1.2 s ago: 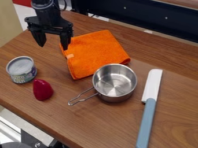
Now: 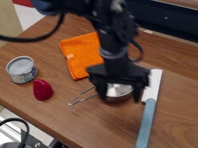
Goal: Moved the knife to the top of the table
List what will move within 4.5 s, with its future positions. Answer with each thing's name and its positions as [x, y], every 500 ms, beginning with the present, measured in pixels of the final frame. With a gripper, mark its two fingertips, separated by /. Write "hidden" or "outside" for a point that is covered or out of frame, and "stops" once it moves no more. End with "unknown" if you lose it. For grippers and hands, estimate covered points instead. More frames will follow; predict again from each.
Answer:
knife with blue handle and white blade: [149, 108] [149, 108] [149, 108] [150, 107] [163, 85] [163, 60] [150, 44] [142, 43] stops
black robot gripper: [103, 99]/[136, 102] [125, 116]/[157, 120] [136, 121]/[159, 124] [141, 122]/[157, 124] [158, 100]/[173, 100] [165, 73]/[176, 70] [155, 55]/[163, 50] [145, 53]/[155, 46] [141, 52]/[154, 44] [138, 52]/[154, 42]

